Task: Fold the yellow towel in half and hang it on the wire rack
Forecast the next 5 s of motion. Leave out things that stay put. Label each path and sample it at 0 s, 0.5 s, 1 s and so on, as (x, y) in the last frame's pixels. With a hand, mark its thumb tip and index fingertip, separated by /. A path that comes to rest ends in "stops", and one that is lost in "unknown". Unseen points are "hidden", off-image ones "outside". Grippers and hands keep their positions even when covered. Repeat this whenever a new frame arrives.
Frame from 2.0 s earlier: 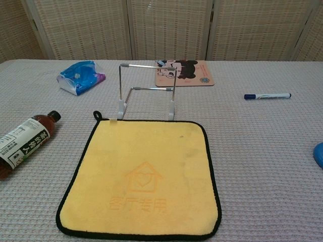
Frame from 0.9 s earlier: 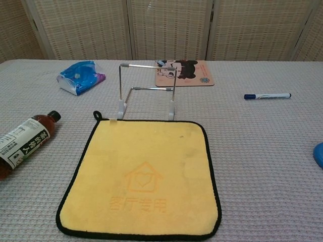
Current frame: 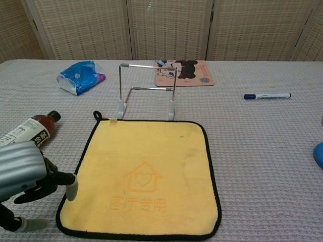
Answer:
yellow towel with dark backing: (143, 177) (143, 177) (144, 177) (144, 177) (144, 177) (145, 176) (145, 176) (145, 176) (144, 176) (144, 172) (145, 163)
left robot hand: (47, 222)/(71, 199) (64, 232)/(86, 209) (72, 229)/(90, 208) (69, 228)/(84, 207) (75, 218)/(78, 207) (78, 215)/(78, 205) (76, 213)/(75, 204) (75, 214)/(73, 204) (73, 214)/(73, 205) (75, 207)/(74, 197) (80, 186)/(79, 176)
right robot hand: (322, 153)/(322, 126) outside outside outside outside (322, 160)/(319, 131) (274, 215)/(253, 189) (238, 234)/(216, 213) (220, 231)/(205, 215) (210, 218)/(201, 207) (205, 193)/(200, 185)

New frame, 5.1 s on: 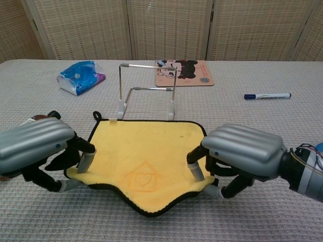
yellow towel with dark backing: (145, 161) (147, 147) (147, 144) (147, 141) (145, 138) (145, 137) (145, 136) stops
left robot hand: (81, 182)/(80, 172) (92, 147)/(88, 139) (97, 133)/(93, 126) (102, 123)/(96, 116) (101, 117)/(97, 111) (98, 113)/(109, 102) (89, 104)/(102, 81) (78, 99)/(90, 72) (57, 91)/(71, 60) (42, 93)/(55, 61) (38, 93)/(52, 60)
right robot hand: (204, 189)/(200, 180) (207, 152)/(205, 144) (205, 141)/(204, 134) (201, 135)/(201, 128) (197, 134)/(195, 127) (195, 129)/(194, 122) (192, 125)/(191, 118) (190, 114)/(171, 88) (220, 128)/(200, 104) (218, 141)/(199, 123) (210, 144)/(192, 128)

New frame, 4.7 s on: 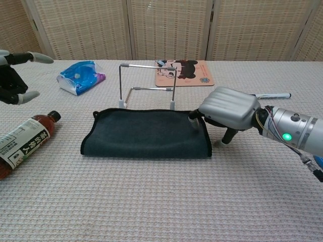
yellow towel with dark backing: (146, 134) (146, 134) (146, 134) (140, 129) (133, 91) (132, 60) (146, 57) (143, 60) (136, 55) (153, 53) (171, 64)
left robot hand: (39, 94)/(52, 61) (37, 92)/(51, 60) (36, 92)/(50, 60) (28, 86)/(41, 53) (16, 83)/(29, 48) (6, 82)/(20, 47) (6, 89)/(23, 53) (2, 93)/(19, 58) (2, 95)/(19, 61) (5, 95)/(23, 61) (4, 97)/(19, 64)
right robot hand: (214, 144)/(197, 128) (208, 143)/(189, 128) (204, 140)/(191, 128) (192, 116)/(181, 105) (167, 54)/(155, 37) (141, 0)/(129, 0) (160, 0)/(147, 0) (155, 7)/(142, 0) (148, 6)/(135, 0) (161, 0)/(148, 0) (176, 8)/(164, 2)

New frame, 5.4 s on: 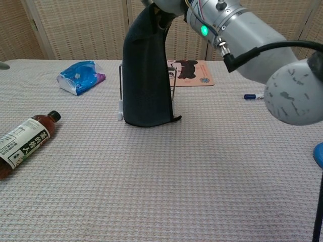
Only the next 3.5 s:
yellow towel with dark backing: (147, 70) (147, 66) (146, 64) (146, 71) (147, 80) (146, 86) stops
left robot hand: (0, 100)/(9, 67) (0, 102)/(6, 70) (0, 104)/(4, 72) (0, 107)/(2, 76) (0, 104)/(4, 71) (0, 97)/(5, 65) outside outside
right robot hand: (160, 25)/(148, 6) (155, 21)/(144, 3) (158, 20)/(147, 2) (162, 35)/(150, 19) (170, 30)/(161, 11) (174, 19)/(169, 2) (223, 15)/(221, 5) outside

